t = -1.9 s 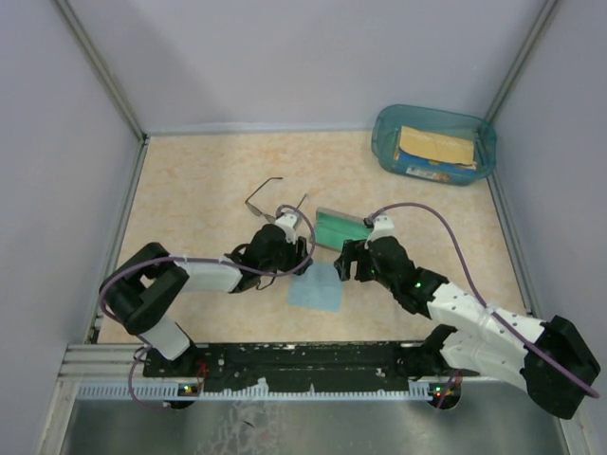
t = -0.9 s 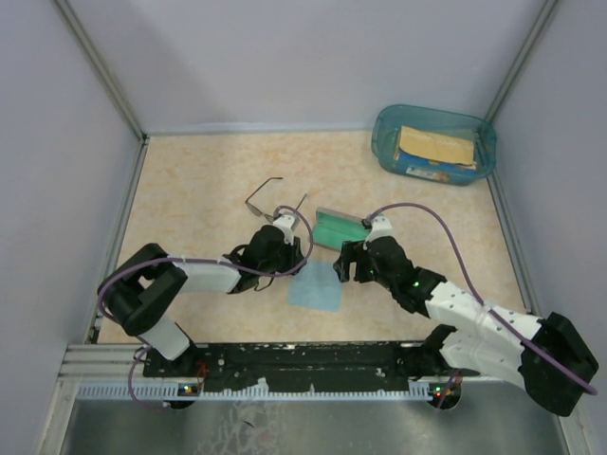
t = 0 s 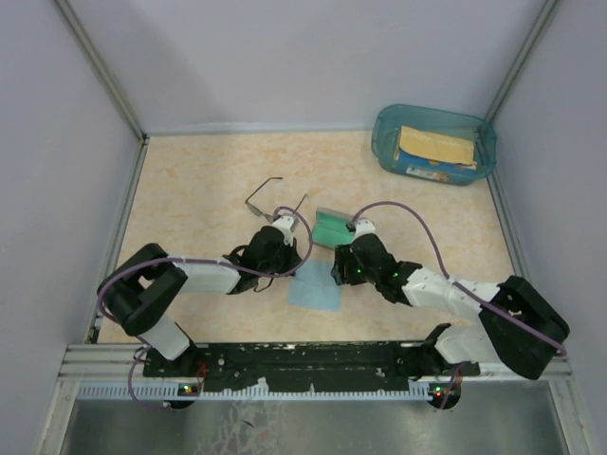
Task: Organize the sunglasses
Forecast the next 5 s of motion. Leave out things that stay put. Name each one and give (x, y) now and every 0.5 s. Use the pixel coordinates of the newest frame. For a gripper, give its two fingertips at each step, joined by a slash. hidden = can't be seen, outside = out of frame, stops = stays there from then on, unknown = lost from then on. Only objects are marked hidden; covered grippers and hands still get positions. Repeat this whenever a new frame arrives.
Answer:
robot's right gripper: (333, 272)/(348, 268) (331, 270)/(346, 267) (329, 267)/(344, 265) (328, 265)/(340, 264) (333, 265)/(339, 264) (338, 265)/(338, 265) (338, 261)/(338, 261) (338, 257)/(338, 257) (338, 254)/(338, 254) (337, 257)/(337, 257) (336, 265)/(336, 265)

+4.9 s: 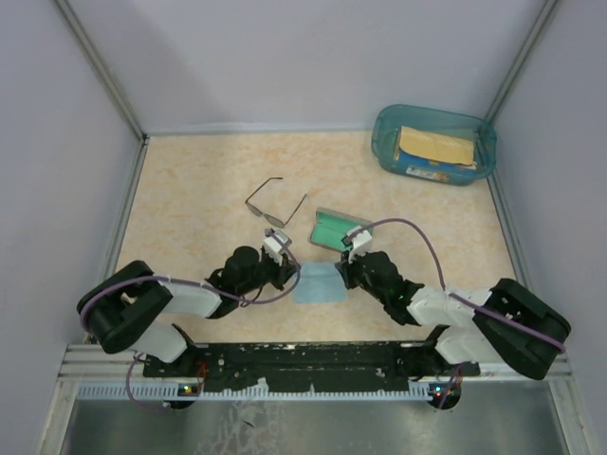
robot's left gripper: (301, 266)/(301, 266) (303, 274)/(303, 274) (304, 275)/(304, 275) (304, 278)/(304, 278) (304, 279)/(304, 279) (304, 280)/(304, 280) (304, 281)/(304, 281) (304, 280)/(304, 281) (302, 279)/(307, 285) (302, 280)/(308, 287) (302, 282)/(309, 290)
robot's right gripper: (336, 263)/(336, 263) (337, 269)/(337, 269) (338, 274)/(338, 274) (338, 277)/(338, 277) (337, 278)/(337, 278) (338, 280)/(338, 280) (339, 282)/(339, 282) (337, 284)/(339, 283) (336, 286)/(339, 284) stops

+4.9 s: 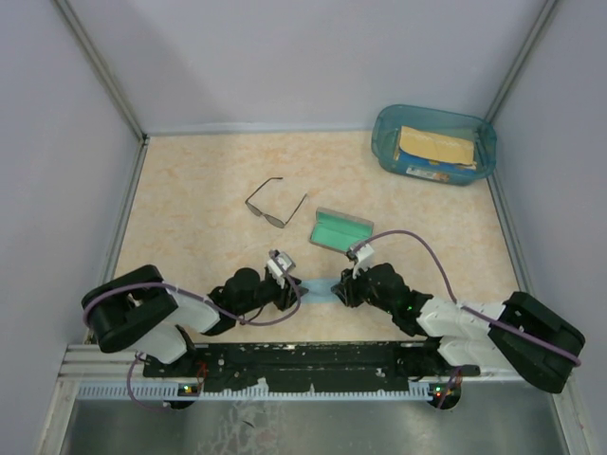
light blue cleaning cloth: (321, 291) (321, 291) (321, 291) (321, 291) (321, 291) (321, 291) (321, 291) (321, 291) (320, 290) (322, 284) (326, 271)
robot's left gripper: (302, 282)/(309, 290) (299, 278)/(307, 288) (280, 270)/(301, 281) (283, 272)/(301, 280) (288, 275)/(305, 285) (292, 276)/(306, 284) (296, 279)/(303, 283) (299, 281)/(300, 282) (299, 281)/(299, 281) (302, 276)/(302, 276) (310, 259)/(310, 259)
robot's right gripper: (332, 287)/(336, 284) (333, 284)/(338, 280) (344, 273)/(355, 270) (340, 270)/(351, 267) (336, 276)/(346, 273) (334, 273)/(343, 271) (334, 274)/(343, 271) (336, 275)/(342, 273) (339, 275)/(339, 274) (340, 273)/(340, 273) (346, 259)/(346, 259)

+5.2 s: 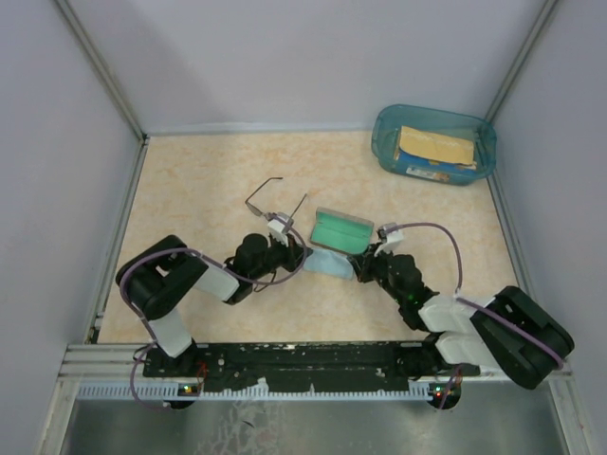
light blue cleaning cloth: (329, 264) (334, 252) (337, 245) stops
robot's left gripper: (312, 250)/(312, 250) (318, 238)/(318, 238) (319, 230)/(319, 230) (320, 227)/(320, 227) (322, 226)/(322, 226) stops
robot's right gripper: (350, 255)/(350, 255) (356, 248)/(356, 248) (359, 241)/(359, 241) (359, 236)/(359, 236) stops

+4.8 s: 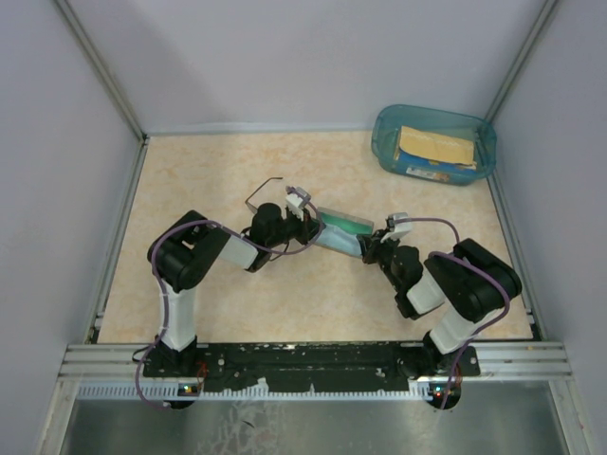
robot's left gripper: (324, 225)/(324, 225) (324, 225)/(324, 225) (323, 225)/(325, 226) (317, 222)/(324, 227) (303, 216)/(317, 224) (284, 217)/(307, 227) (269, 220)/(294, 227) (256, 223)/(282, 227) (230, 228)/(256, 225) (220, 234)/(246, 230) (219, 234)/(244, 230)
robot's right gripper: (359, 233)/(359, 233) (359, 234)/(359, 234) (359, 234)/(361, 234) (359, 231)/(365, 230) (357, 230)/(366, 229) (355, 236)/(377, 233) (355, 243)/(376, 241) (334, 234)/(356, 228) (276, 218)/(295, 206) (265, 213)/(279, 202) (259, 213)/(268, 204)

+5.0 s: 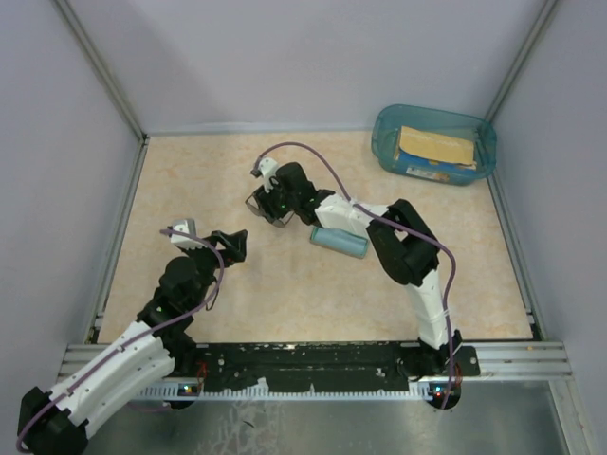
thin-framed sunglasses: (275, 203) (275, 203) (275, 203) (276, 201) (275, 200) (267, 202) (272, 223) (295, 252) (309, 270) (311, 274) (312, 277)
robot's left gripper: (218, 234)/(244, 230) (217, 235)/(243, 230) (217, 236)/(243, 231) (217, 236)/(242, 231) (216, 236)/(242, 231) (210, 237)/(236, 232) (203, 229)/(232, 224) (225, 233)/(256, 235) (263, 236)/(288, 248) (295, 252)/(315, 270) (301, 258)/(320, 279)
robot's right gripper: (259, 214)/(268, 204) (258, 218)/(266, 210) (259, 216)/(264, 210) (259, 213)/(262, 211) (259, 211)/(260, 211) (254, 219)/(254, 219) (261, 243)/(261, 243) (294, 276)/(294, 276) (302, 287)/(302, 287) stops

